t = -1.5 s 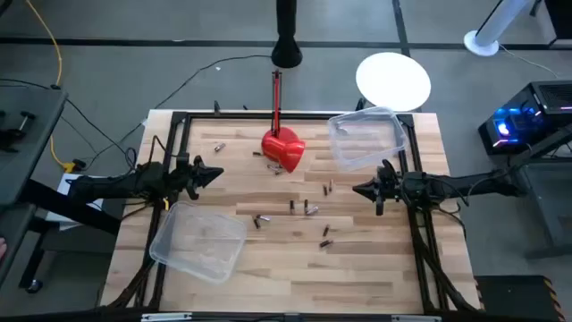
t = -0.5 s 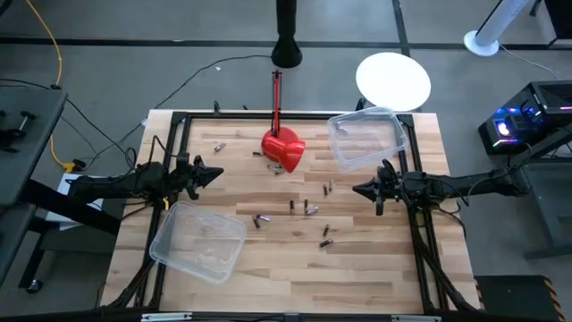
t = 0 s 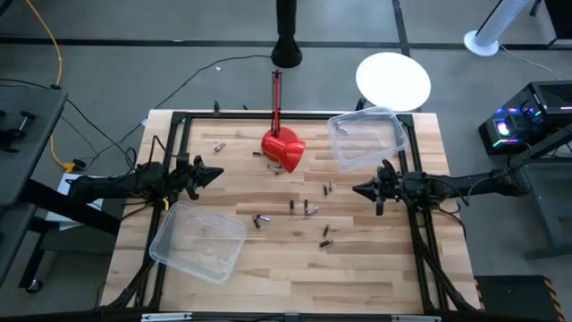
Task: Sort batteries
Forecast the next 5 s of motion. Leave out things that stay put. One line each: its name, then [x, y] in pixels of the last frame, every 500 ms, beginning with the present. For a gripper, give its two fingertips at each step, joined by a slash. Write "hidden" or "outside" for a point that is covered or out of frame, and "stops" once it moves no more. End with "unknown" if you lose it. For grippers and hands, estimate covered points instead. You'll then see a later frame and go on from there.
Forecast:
black battery: [325, 231] [325, 231] [325, 231] [325, 231] [325, 231] hidden hidden hidden [316, 222] [310, 219] [310, 218]
robot's right gripper: [352, 189]/[352, 189] [352, 189]/[352, 189] [352, 187]/[352, 187] [362, 177]/[362, 177] [325, 217]/[326, 217] [328, 245]/[327, 233] [331, 250]/[326, 238] [328, 248]/[327, 244] [338, 188]/[339, 186] [359, 135]/[364, 132] [320, 188]/[323, 177]

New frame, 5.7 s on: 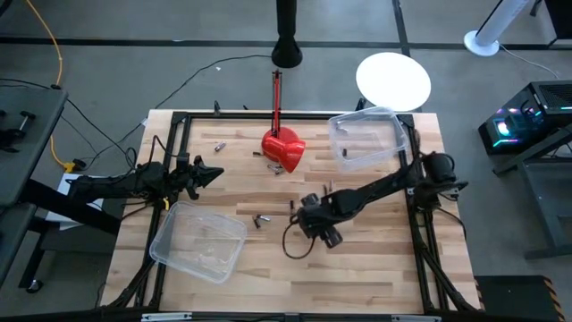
robot's right gripper: [316, 230]/[309, 219] [314, 226]/[309, 217] [313, 226]/[309, 219] [321, 208]/[326, 202] [328, 215]/[335, 211] [311, 223]/[317, 219] [302, 238]/[307, 233] [286, 244]/[291, 238] [291, 245]/[293, 242] [313, 215]/[314, 215] [360, 156]/[360, 156]

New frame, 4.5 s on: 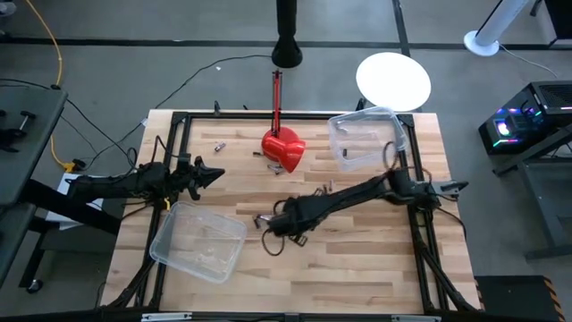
black battery: hidden hidden hidden [366, 148] [375, 146] hidden [381, 144] [381, 144] [381, 144] hidden hidden
robot's left gripper: [224, 172]/[224, 172] [225, 173]/[225, 173] [225, 173]/[225, 173] [225, 173]/[225, 173] [220, 163]/[220, 163] [231, 167]/[231, 167] [240, 161]/[242, 165] [240, 157]/[243, 162] [240, 155]/[243, 159] [240, 156]/[243, 160] [244, 152]/[247, 157]
robot's right gripper: [313, 215]/[314, 215] [360, 156]/[360, 156] [350, 135]/[356, 132] [330, 129]/[336, 125] [321, 129]/[321, 126] [313, 179]/[315, 175] [317, 201]/[323, 198] [319, 190]/[325, 187] [319, 188]/[326, 185] [322, 192]/[328, 189] [323, 163]/[323, 163]

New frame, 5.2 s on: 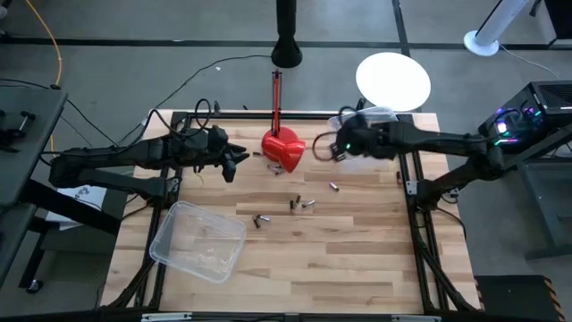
robot's left gripper: [247, 151]/[250, 156] [257, 167]/[259, 173] [237, 169]/[239, 175] stops
robot's right gripper: [349, 139]/[350, 138] [348, 140]/[357, 136] [304, 203]/[310, 196] [283, 203]/[293, 198] [288, 205]/[297, 200] [285, 209]/[295, 204] [288, 208]/[289, 207] [329, 142]/[331, 142] [354, 143]/[361, 141] [300, 182]/[307, 178] [293, 200]/[301, 197]

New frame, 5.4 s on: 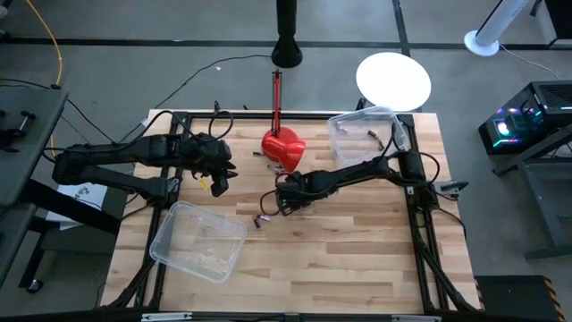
silver battery: hidden hidden [316, 192] [314, 186] [313, 180] [312, 175] [312, 171] stops
black battery: [257, 154] [257, 154] [257, 154] [257, 154] [257, 154] [257, 154] [256, 153] [250, 146] [287, 135] hidden hidden
robot's left gripper: [235, 169]/[237, 175] [235, 169]/[237, 175] [235, 169]/[237, 175] [243, 156]/[245, 162] [249, 151]/[250, 156] [257, 154]/[258, 159] [256, 158]/[256, 162] [246, 153]/[247, 154] [282, 136]/[282, 136] [341, 128]/[341, 128] [325, 130]/[326, 136]
robot's right gripper: [294, 202]/[300, 198] [297, 205]/[302, 202] [335, 148]/[336, 148] [361, 131]/[367, 130] [347, 131]/[358, 129] [346, 138]/[357, 136] [342, 139]/[353, 138] [344, 136]/[355, 134] [345, 123]/[356, 122] [342, 106]/[352, 106] [345, 105]/[355, 104]

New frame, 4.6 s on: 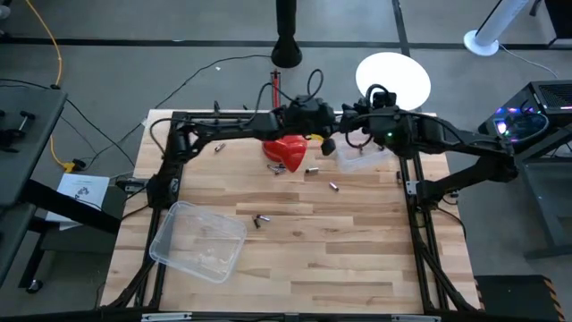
black battery: [360, 148] [360, 148] hidden hidden hidden hidden [378, 140] stops
clear plastic container: [198, 241] [198, 241] [198, 241] [198, 241] [199, 240] [199, 237] [199, 234] [207, 215] [217, 192] [220, 189] [203, 201]
robot's left gripper: [344, 127]/[344, 127] [316, 135]/[317, 142] [261, 187]/[260, 194] [259, 191]/[257, 199] [203, 200]/[202, 201] [192, 228]/[192, 228] [192, 207]/[192, 207] [209, 163]/[209, 163] [215, 173]/[215, 173] [224, 218]/[224, 218] [198, 231]/[198, 231]
robot's right gripper: [343, 105]/[354, 104] [343, 108]/[353, 105] [324, 144]/[332, 137] [312, 155]/[319, 148] [304, 161]/[313, 155] [300, 172]/[308, 164] [312, 184]/[319, 174] [321, 198]/[329, 189] [320, 197]/[328, 188] [319, 184]/[327, 175] [318, 182]/[326, 172]

